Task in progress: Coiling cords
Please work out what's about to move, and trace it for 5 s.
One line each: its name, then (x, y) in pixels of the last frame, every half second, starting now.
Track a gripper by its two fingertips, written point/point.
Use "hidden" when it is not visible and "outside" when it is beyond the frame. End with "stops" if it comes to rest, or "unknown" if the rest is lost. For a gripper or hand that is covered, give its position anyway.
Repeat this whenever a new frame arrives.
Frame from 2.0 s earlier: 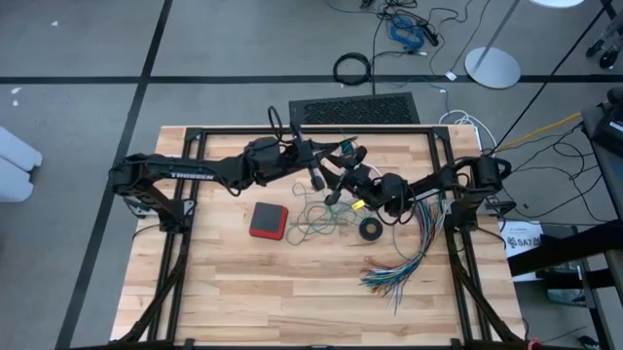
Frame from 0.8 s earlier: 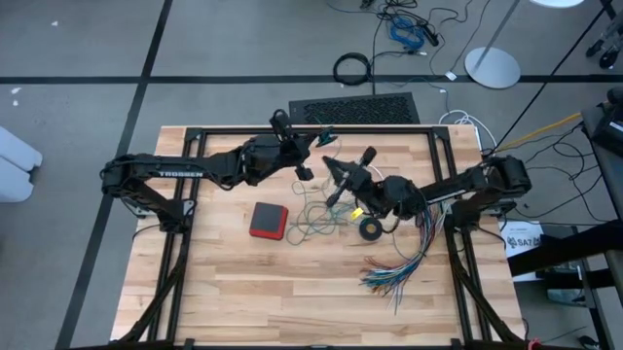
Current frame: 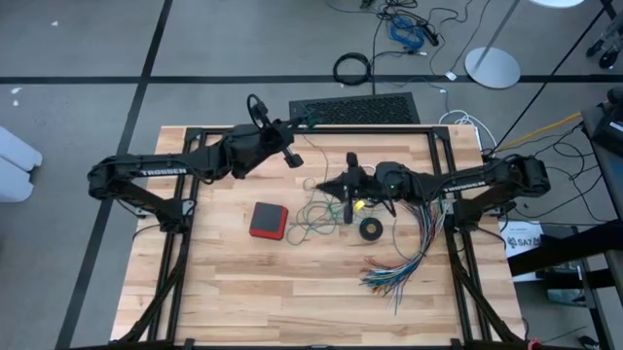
black spool of green wire: (307, 120) (307, 118) (309, 121) (308, 122) (306, 127) (314, 131) (325, 134) (327, 136) (322, 130) (317, 124) (313, 117)
robot's left gripper: (300, 116)/(300, 116) (295, 115)/(295, 115) (299, 118)/(299, 118) (294, 115)/(294, 115) (299, 122)/(299, 122) (307, 127)/(307, 127) (315, 129)/(315, 129) (317, 131)/(317, 131) (311, 126)/(311, 126) (305, 121)/(305, 121) (307, 115)/(307, 115)
robot's right gripper: (318, 187)/(318, 187) (327, 180)/(327, 180) (341, 159)/(341, 159) (336, 170)/(340, 164) (324, 169)/(330, 157) (311, 163)/(316, 154) (312, 152)/(318, 143) (312, 149)/(316, 142) (311, 155)/(311, 155) (328, 144)/(328, 143) (323, 155)/(323, 155)

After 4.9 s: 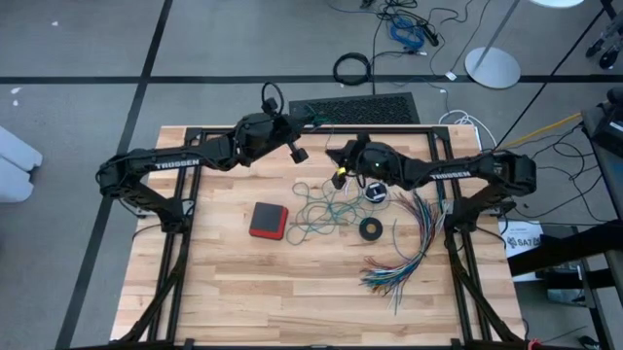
black spool of green wire: (314, 118) (304, 114) (299, 121) (293, 127) (286, 132) (283, 136) (280, 151) (281, 161) (282, 168) stops
robot's left gripper: (308, 116)/(308, 116) (300, 110)/(300, 110) (293, 119)/(293, 119) (287, 121)/(287, 121) (279, 128)/(279, 128) (278, 133)/(278, 133) (274, 140)/(274, 140) (275, 147)/(275, 154) (275, 145)/(275, 157) (272, 145)/(275, 158) (283, 162)/(287, 175)
robot's right gripper: (326, 152)/(326, 152) (312, 182)/(312, 182) (322, 161)/(322, 161) (341, 154)/(341, 154) (345, 151)/(345, 151) (344, 166)/(344, 165) (343, 177)/(348, 169) (346, 183)/(350, 175) (358, 188)/(362, 179) (369, 196)/(372, 186) (378, 204)/(380, 194)

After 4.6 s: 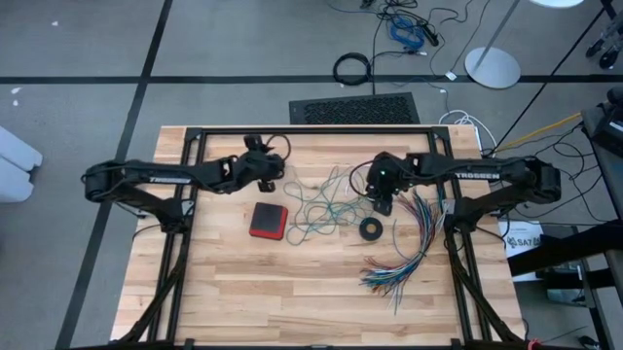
white spool of white wire: hidden hidden hidden (376, 193) hidden hidden (371, 223) (369, 226) (365, 229) stops
white wire: (362, 173) (362, 173) (362, 173) (362, 173) (361, 179) (360, 185) (350, 208) (348, 211) (344, 214) stops
robot's left gripper: (274, 147)/(278, 159) (285, 166)/(289, 179) (315, 204)/(316, 219) (327, 224)/(327, 239) (327, 225)/(327, 240) (327, 225)/(326, 240) (327, 225)/(327, 240) (334, 198)/(336, 214) (346, 205)/(346, 220) (350, 215)/(349, 223) (350, 217)/(349, 225)
robot's right gripper: (371, 197)/(374, 188) (376, 204)/(378, 193) (374, 203)/(376, 193) (373, 196)/(376, 187) (381, 189)/(381, 189) (380, 208)/(380, 208) (374, 210)/(374, 210) (372, 216)/(372, 216) (358, 222)/(358, 222) stops

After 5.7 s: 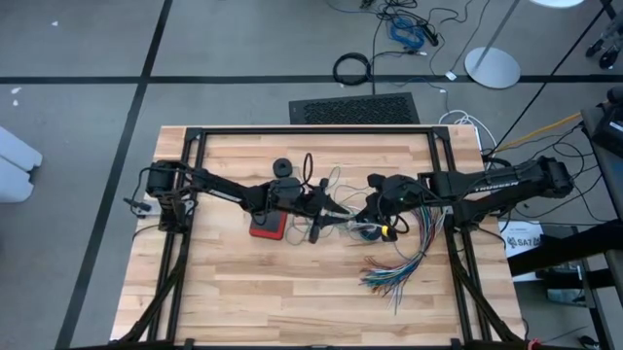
white spool of white wire: (362, 226) (361, 211) (362, 167) (352, 149) (352, 148) (352, 148) (353, 149) (360, 157) (370, 158) (375, 151) (380, 144)
white wire: (342, 216) (340, 205) (361, 173) (362, 167) (362, 165) (362, 164) (362, 163) (360, 165) (357, 153) (360, 163) (359, 168)
robot's left gripper: (349, 212)/(348, 219) (348, 198)/(348, 205) (334, 152)/(336, 160) (353, 175)/(355, 182) (358, 162)/(364, 176) (365, 162)/(368, 170) (367, 171)/(368, 172) (365, 178)/(365, 179) (346, 164)/(347, 164) (350, 176)/(350, 176) (355, 202)/(355, 202)
robot's right gripper: (358, 216)/(358, 216) (354, 201)/(354, 201) (365, 157)/(365, 157) (362, 137)/(362, 137) (359, 138)/(359, 138) (359, 138)/(359, 138) (362, 137)/(362, 137) (366, 144)/(366, 144) (377, 148)/(377, 148) (383, 144)/(383, 144) (388, 130)/(388, 130)

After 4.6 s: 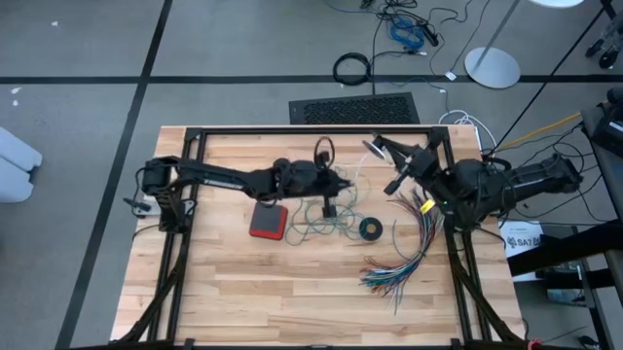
white spool of white wire: (376, 149) (381, 143) (384, 153) (386, 159) (386, 176) (385, 205) (385, 219) (382, 220) (376, 217) (370, 214) (369, 212)
white wire: (361, 166) (359, 168) (352, 163) (352, 174) (351, 192) (348, 199) (347, 200) (348, 201) (353, 206) (358, 210) (359, 211)
robot's left gripper: (353, 183)/(353, 184) (351, 198)/(351, 199) (327, 163)/(327, 164) (328, 163)/(328, 166) (333, 161)/(334, 179) (347, 181)/(344, 198) (351, 201)/(348, 209) (354, 189)/(352, 195) (355, 196)/(354, 202) (357, 203)/(356, 210) (360, 201)/(359, 207)
robot's right gripper: (384, 139)/(384, 139) (389, 132)/(389, 132) (391, 146)/(391, 146) (394, 152)/(394, 152) (392, 160)/(392, 160) (385, 204)/(385, 204) (384, 212)/(384, 212) (383, 213)/(383, 213) (374, 212)/(374, 212) (366, 205)/(366, 205) (366, 205)/(366, 205)

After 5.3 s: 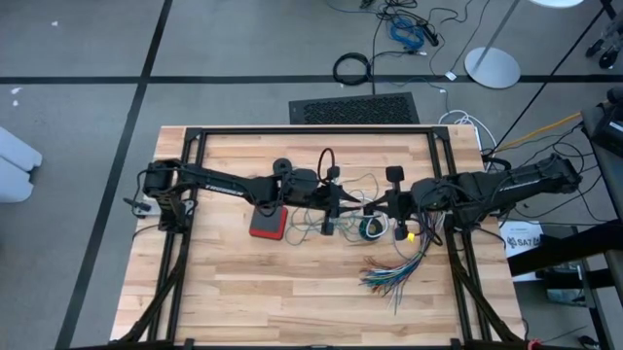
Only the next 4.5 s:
white spool of white wire: (369, 212) (368, 210) (369, 190) (371, 176) (372, 172) (372, 168) (371, 165) stops
white wire: (359, 211) (359, 211) (354, 204) (350, 199) (350, 198) (349, 198) (347, 196) (347, 196) (344, 195) (338, 193)
robot's left gripper: (361, 200)/(360, 206) (360, 201)/(360, 201) (359, 182)/(359, 182) (360, 168)/(360, 168) (362, 166)/(362, 166) (360, 162)/(360, 162) (361, 158)/(361, 158) (362, 162)/(362, 162) (361, 157)/(361, 157) (360, 162)/(360, 162)
robot's right gripper: (367, 206)/(367, 206) (366, 204)/(366, 204) (381, 178)/(385, 168) (378, 186)/(382, 180) (378, 184)/(382, 180) (380, 184)/(383, 179) (376, 191)/(379, 186) (374, 192)/(378, 187) (369, 184)/(369, 183) (346, 180)/(346, 180)

